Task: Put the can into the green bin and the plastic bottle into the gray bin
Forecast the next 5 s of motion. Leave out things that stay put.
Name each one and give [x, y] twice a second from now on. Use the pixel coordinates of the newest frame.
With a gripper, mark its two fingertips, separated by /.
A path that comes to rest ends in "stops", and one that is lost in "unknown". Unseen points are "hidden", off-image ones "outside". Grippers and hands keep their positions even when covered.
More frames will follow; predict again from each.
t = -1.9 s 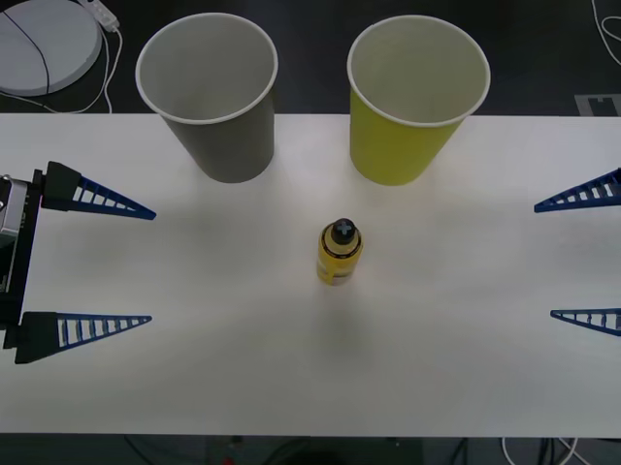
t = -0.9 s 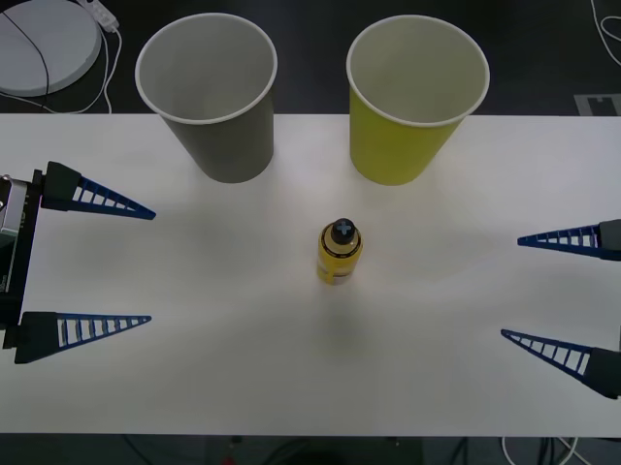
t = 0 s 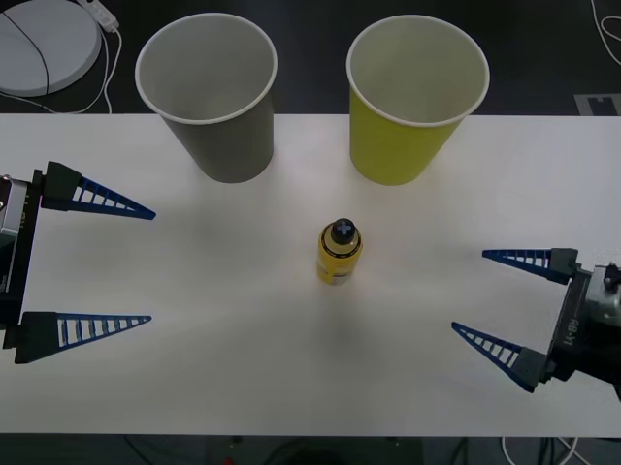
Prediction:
plastic bottle with yellow label and black cap: [340, 252] [340, 252] [340, 252] [340, 252] [340, 252] [340, 252] [339, 252] [338, 253] [339, 254] [345, 253] [354, 250]
robot's right gripper: [458, 326]/[485, 258] [413, 308]/[446, 248] [375, 306]/[405, 247] [352, 296]/[382, 238] [331, 285]/[361, 229] [311, 282]/[341, 226] [302, 273]/[334, 218] [305, 267]/[332, 223] [315, 251]/[323, 238] [319, 250]/[327, 237] [328, 245]/[337, 232]

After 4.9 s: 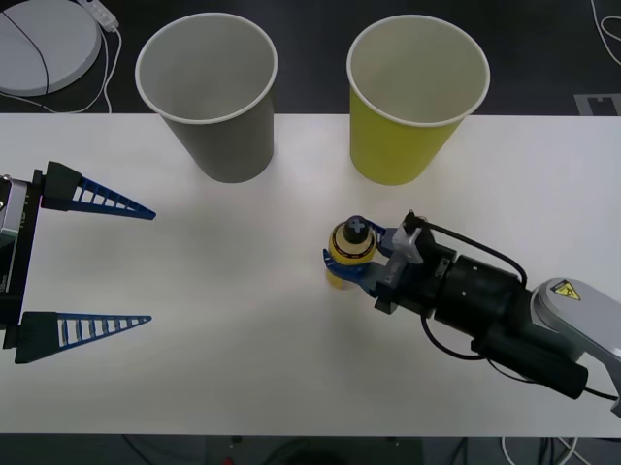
plastic bottle with yellow label and black cap: [350, 252] [365, 246] [384, 230] [395, 217] [413, 200] [420, 175] [422, 146] [424, 118] [393, 91] [360, 65] [326, 45]
robot's right gripper: [324, 247]/[333, 234] [338, 240]/[347, 226] [356, 222]/[366, 208] [365, 206]/[375, 191] [386, 186]/[396, 173] [391, 176]/[400, 162] [385, 143]/[394, 128] [385, 107]/[394, 92] [381, 80]/[390, 66] [324, 51]/[335, 40] [288, 7]/outside

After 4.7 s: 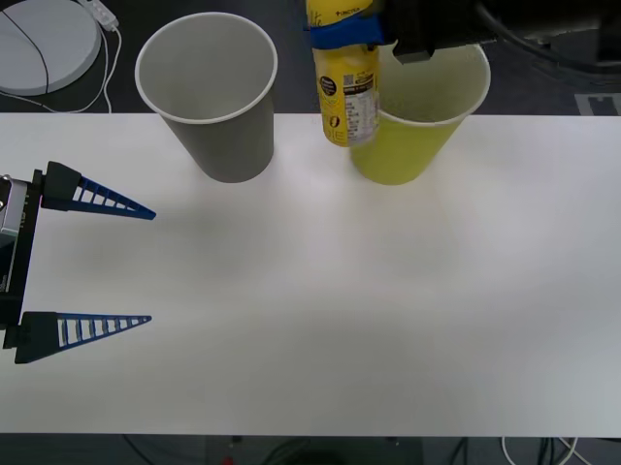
plastic bottle with yellow label and black cap: [344, 52] [311, 39] [277, 25] [244, 15] [221, 18] [208, 24] [198, 29] [195, 43] [205, 70] [206, 81] [208, 91]
robot's right gripper: [305, 32]/[316, 21] outside outside outside outside [175, 8]/outside [161, 13]/[177, 5] [156, 15]/[172, 7] [137, 27]/outside [139, 25]/outside [163, 18]/outside

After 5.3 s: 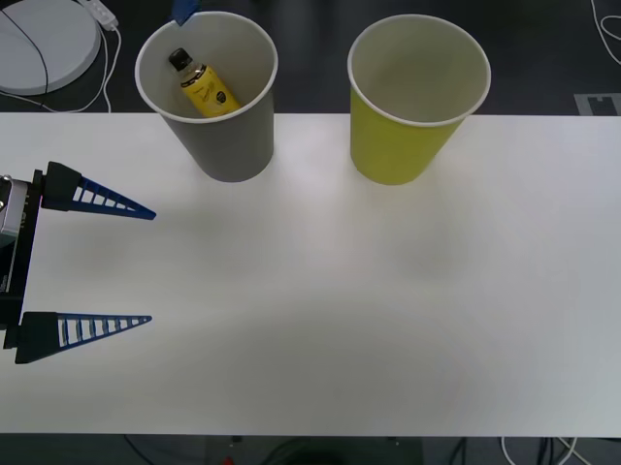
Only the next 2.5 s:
robot's right gripper: [178, 16]/outside [215, 25]/outside [260, 45]/outside [308, 96]/[332, 31] [359, 162]/[370, 79] [409, 228]/[413, 133]

